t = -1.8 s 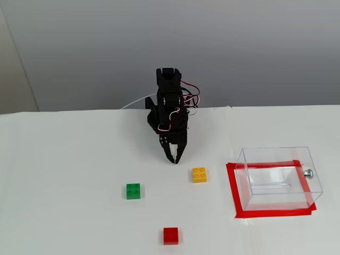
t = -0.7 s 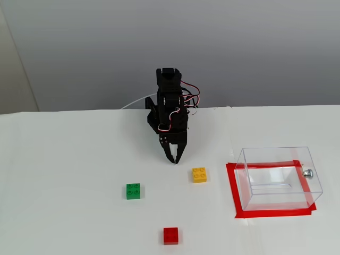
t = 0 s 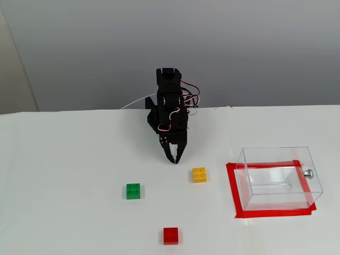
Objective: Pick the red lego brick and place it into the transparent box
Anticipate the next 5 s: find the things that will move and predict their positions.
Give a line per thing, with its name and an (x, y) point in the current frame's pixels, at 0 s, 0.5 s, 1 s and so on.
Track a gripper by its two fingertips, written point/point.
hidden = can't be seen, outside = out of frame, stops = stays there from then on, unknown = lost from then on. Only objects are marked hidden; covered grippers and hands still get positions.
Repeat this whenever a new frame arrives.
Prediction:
gripper: (175, 165)/(175, 165) (177, 164)/(177, 164) (182, 168)/(182, 168) (182, 172)/(182, 172) (177, 189)/(177, 189) (178, 209)/(178, 209) (187, 214)/(167, 215) (191, 219)/(164, 222) (190, 229)/(163, 231) (187, 234)/(160, 235) (186, 235)/(159, 236)

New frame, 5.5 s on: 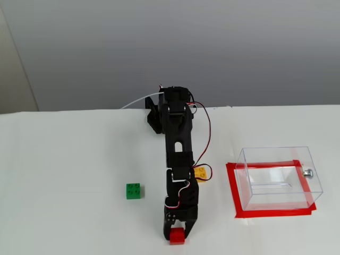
red lego brick: (177, 236) (175, 224) (175, 207) (205, 193) (248, 173) (277, 159) (286, 161) (291, 162) (289, 168) (281, 188) (284, 191)
gripper: (185, 236)/(173, 236) (178, 231)/(165, 231) (181, 210)/(168, 210) (210, 197)/(197, 200) (257, 174)/(247, 181) (282, 146)/(277, 154) (282, 150)/(278, 159) (291, 157)/(287, 165) (287, 157)/(284, 165) (283, 157)/(277, 174) (283, 157)/(279, 168)

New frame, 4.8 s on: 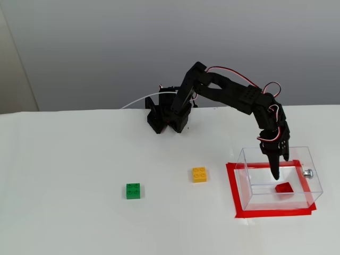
gripper: (283, 157)/(277, 174) (284, 157)/(284, 157) (280, 153)/(280, 153) (239, 148)/(238, 148) (196, 150)/(196, 150) (186, 157)/(186, 157) (181, 167)/(181, 167) (177, 179)/(177, 179) (176, 172)/(176, 172) (175, 164)/(175, 164) (176, 164)/(175, 164)

